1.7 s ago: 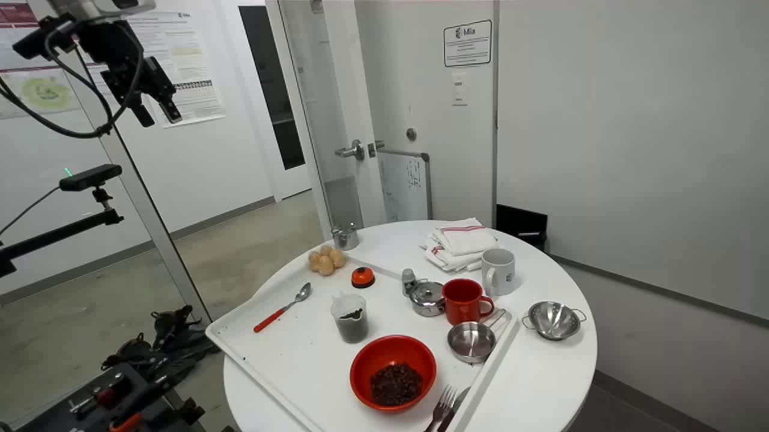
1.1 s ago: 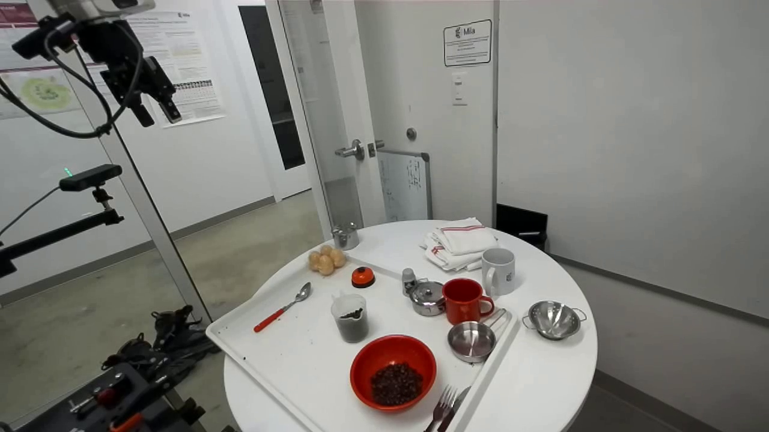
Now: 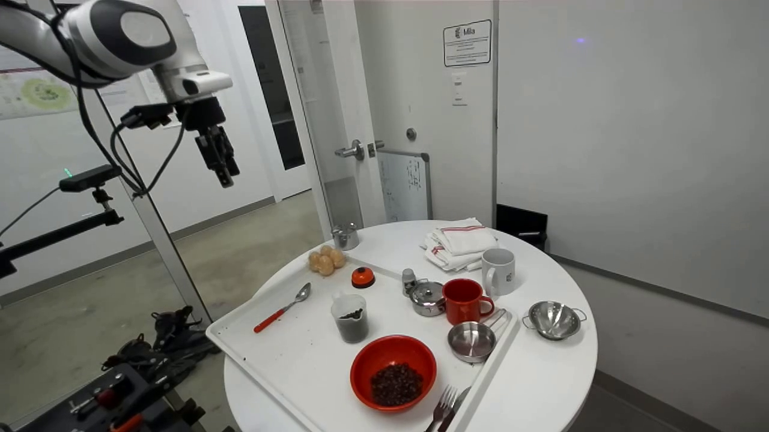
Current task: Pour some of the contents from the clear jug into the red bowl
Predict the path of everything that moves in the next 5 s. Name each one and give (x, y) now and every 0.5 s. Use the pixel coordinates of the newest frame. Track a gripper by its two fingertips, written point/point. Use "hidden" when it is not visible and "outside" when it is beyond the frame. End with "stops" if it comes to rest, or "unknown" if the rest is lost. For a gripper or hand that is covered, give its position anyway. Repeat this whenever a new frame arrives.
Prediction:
gripper: (231, 185)/(237, 174) (239, 214)/(253, 200) (227, 225)/(256, 214) (237, 246)/(274, 237) (237, 247)/(274, 238) (265, 253)/(302, 244) (271, 272)/(309, 266) (277, 288)/(315, 284) (295, 295)/(334, 293) (293, 293)/(331, 291) (315, 285)/(352, 281)

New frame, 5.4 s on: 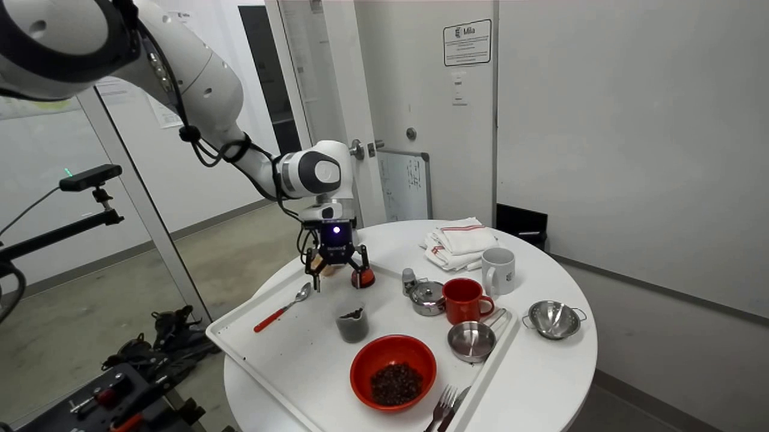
gripper: (321, 293)/(357, 289) (322, 296)/(357, 290) (325, 298)/(356, 289) (326, 308)/(354, 299) (332, 309)/(342, 305) (328, 309)/(338, 306) (328, 311)/(339, 308) (331, 305)/(341, 302) (335, 310)/(346, 306) (332, 312)/(342, 307) (324, 303)/(334, 301)

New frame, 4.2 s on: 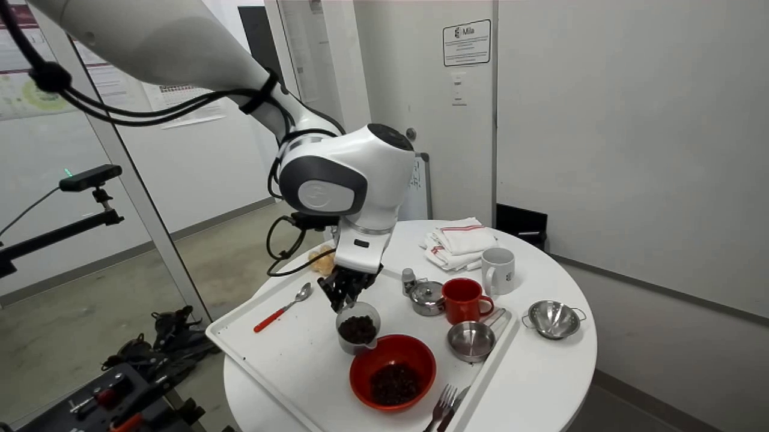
clear plastic jug: (358, 328) (357, 326) (356, 324) (357, 323) (368, 332) (376, 337) (376, 338) (374, 350) stops
gripper: (338, 313)/(348, 307) (321, 308)/(332, 305) (331, 302)/(341, 301) (348, 302)/(360, 303) (357, 307)/(369, 306) (363, 313)/(375, 309) (362, 306)/(375, 302) (359, 308)/(372, 303) (352, 305)/(365, 300) (349, 303)/(362, 298) (344, 298)/(358, 293)

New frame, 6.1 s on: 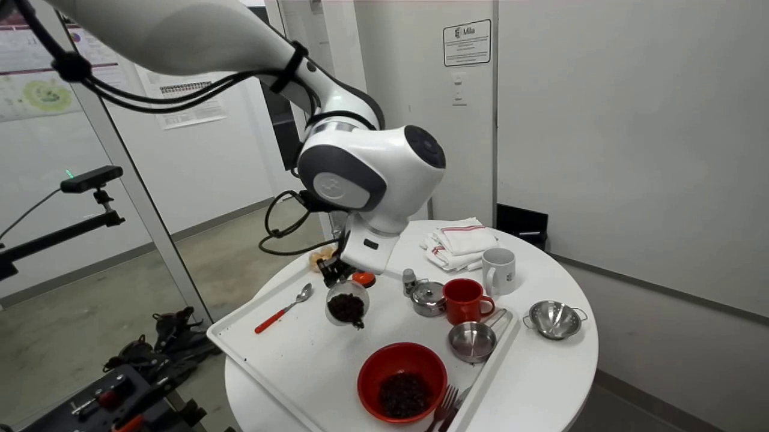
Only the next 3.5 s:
clear plastic jug: (347, 304) (343, 306) (339, 309) (335, 313) (339, 321) (343, 329) stops
gripper: (327, 286)/(338, 282) (306, 276)/(317, 274) (311, 290)/(322, 290) (328, 296)/(339, 296) (339, 301)/(350, 301) (336, 309)/(351, 309) (328, 304)/(362, 306) (333, 280)/(371, 282)

